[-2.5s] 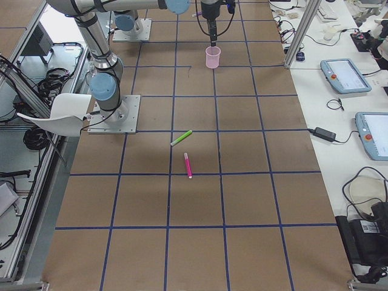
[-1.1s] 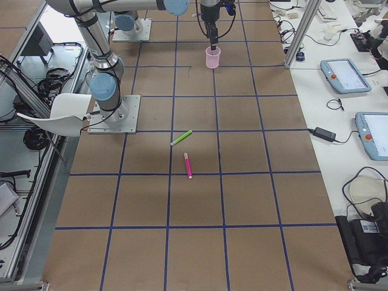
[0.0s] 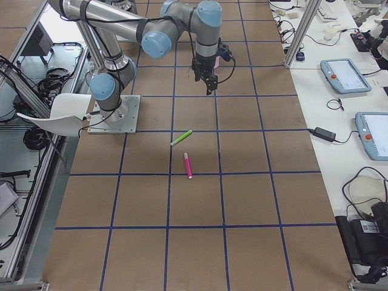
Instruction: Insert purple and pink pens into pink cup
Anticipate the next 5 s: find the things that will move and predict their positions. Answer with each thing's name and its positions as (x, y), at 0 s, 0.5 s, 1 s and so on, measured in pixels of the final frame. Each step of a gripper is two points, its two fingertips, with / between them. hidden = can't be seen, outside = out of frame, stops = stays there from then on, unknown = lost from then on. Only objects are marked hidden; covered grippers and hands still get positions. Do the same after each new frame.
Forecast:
pink pen: (188, 165) (188, 165) (188, 165) (188, 165) (188, 165) hidden hidden hidden (196, 147) (203, 119) (212, 81)
robot's left gripper: outside outside outside outside outside outside outside/(210, 2) (205, 3)/(210, 8) (204, 5)/(209, 11) (204, 7)/(209, 12) (205, 9)/(208, 12)
robot's right gripper: (198, 82)/(209, 95) (194, 111)/(209, 122) (183, 129)/(200, 139) (179, 146)/(198, 148) (180, 166)/(199, 163) (178, 172)/(194, 168) (180, 172)/(193, 168) (185, 170)/(188, 169) (190, 158)/(194, 157) (208, 118)/(212, 118) (212, 82)/(216, 81)

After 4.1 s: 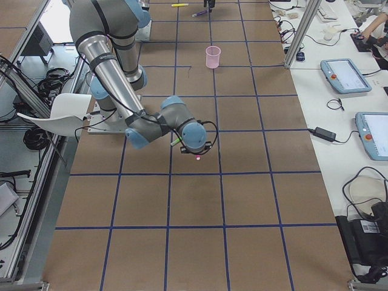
pink pen: (196, 147) (206, 109) (214, 72) (212, 58) (211, 47) (212, 50) (213, 52) (213, 54) (213, 55) stops
robot's left gripper: (204, 6)/(209, 11) (204, 8)/(208, 12) (205, 9)/(208, 12) (207, 8)/(208, 9) outside outside outside outside outside outside (230, 1)/(231, 2)
robot's right gripper: (195, 150)/(199, 149) (211, 107)/(214, 107) (212, 76)/(215, 76) (210, 57)/(213, 57) (211, 51)/(214, 51) (213, 52)/(216, 51) (213, 51)/(215, 50) (211, 52)/(214, 51) (207, 51)/(220, 47) (210, 47)/(226, 43) (204, 45)/(222, 44)

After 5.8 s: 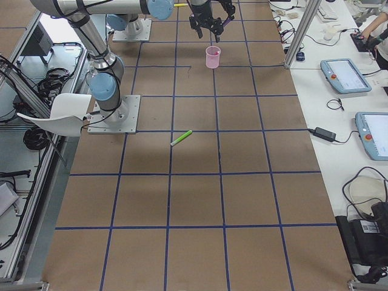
purple pen: (224, 24) (222, 32) (221, 40) (219, 42) (219, 43) (218, 44) (216, 47) (214, 50) stops
robot's left gripper: (231, 18)/(232, 19) (229, 24)/(231, 25) (229, 30)/(230, 31) (227, 32)/(229, 33) (226, 33)/(227, 34) (226, 34)/(227, 36) (225, 36)/(227, 38) (223, 35)/(228, 40) (222, 29)/(229, 37) (222, 22)/(227, 31) (215, 2)/(219, 9)
robot's right gripper: (202, 37)/(217, 41) (203, 29)/(215, 36) (207, 26)/(216, 35) (209, 26)/(212, 38) (209, 28)/(211, 40) (207, 29)/(209, 41) stops

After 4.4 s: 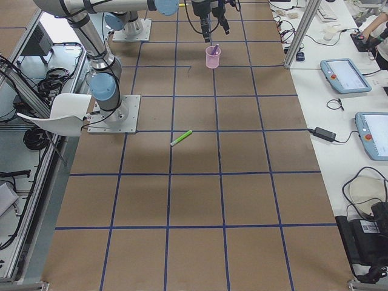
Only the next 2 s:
robot's left gripper: (222, 24)/(227, 33) (217, 6)/(221, 14) outside/(213, 1) outside outside

